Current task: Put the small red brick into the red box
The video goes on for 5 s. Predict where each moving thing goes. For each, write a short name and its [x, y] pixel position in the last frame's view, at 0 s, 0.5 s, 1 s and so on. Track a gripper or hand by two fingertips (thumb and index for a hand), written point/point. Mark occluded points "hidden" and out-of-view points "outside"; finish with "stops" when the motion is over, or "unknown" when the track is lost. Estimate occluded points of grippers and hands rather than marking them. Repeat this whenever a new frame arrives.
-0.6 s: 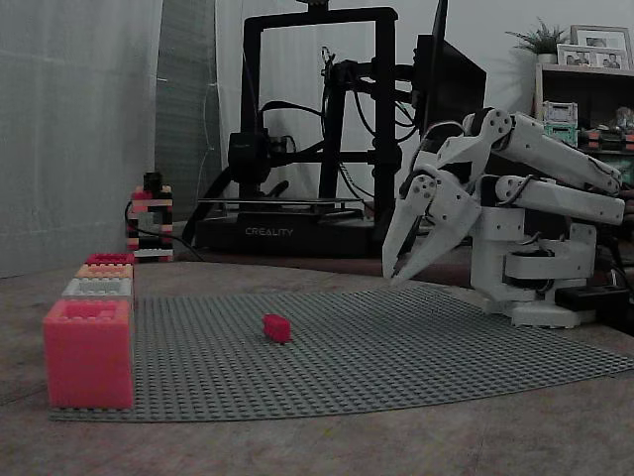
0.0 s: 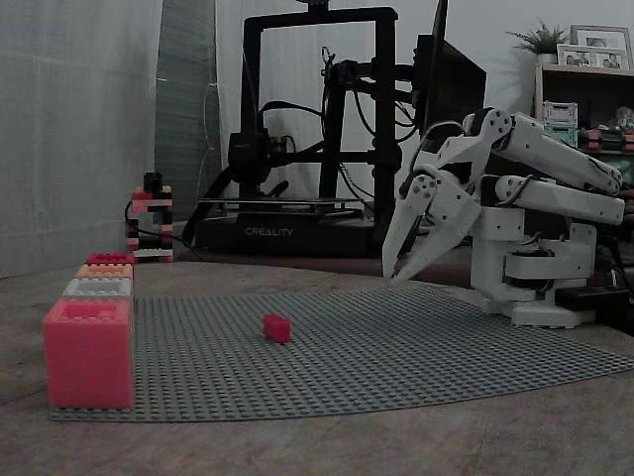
small red brick: [276, 328] [276, 328] [276, 328] [276, 328] [276, 328] [242, 303] [192, 262] [138, 224] [111, 234] [100, 244] hidden
human hand: outside outside [609, 154]/[604, 165] [597, 149]/[593, 159] [594, 149]/[590, 159] [593, 149]/[588, 159] [589, 148]/[581, 157] [584, 148]/[572, 156] [580, 149]/[567, 159] [582, 149]/[569, 158] [592, 146]/[582, 156]
gripper: [390, 281]/[390, 281] [383, 282]/[383, 282] [323, 268]/[295, 258] [307, 320]/[273, 317] [289, 331]/[258, 327] [270, 331]/[263, 330] [164, 214]/[160, 209] [138, 229]/[135, 223] [107, 235]/[104, 229] [103, 236]/[97, 223] [114, 218]/[114, 218]

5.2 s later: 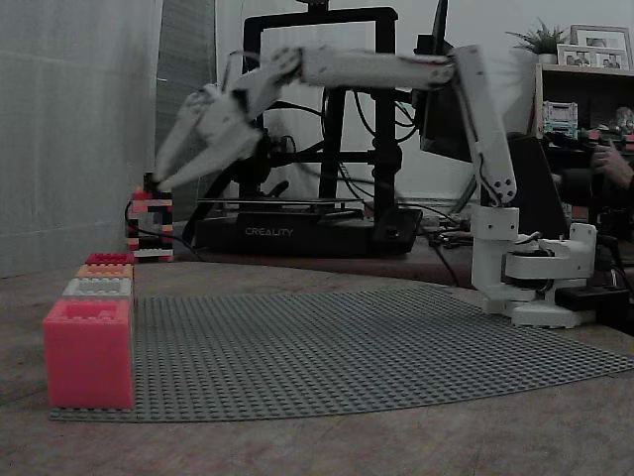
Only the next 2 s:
gripper: [150, 185]/[150, 185] [318, 254]/[318, 254] [382, 271]/[382, 271] [392, 285]/[392, 285] [392, 282]/[392, 282]

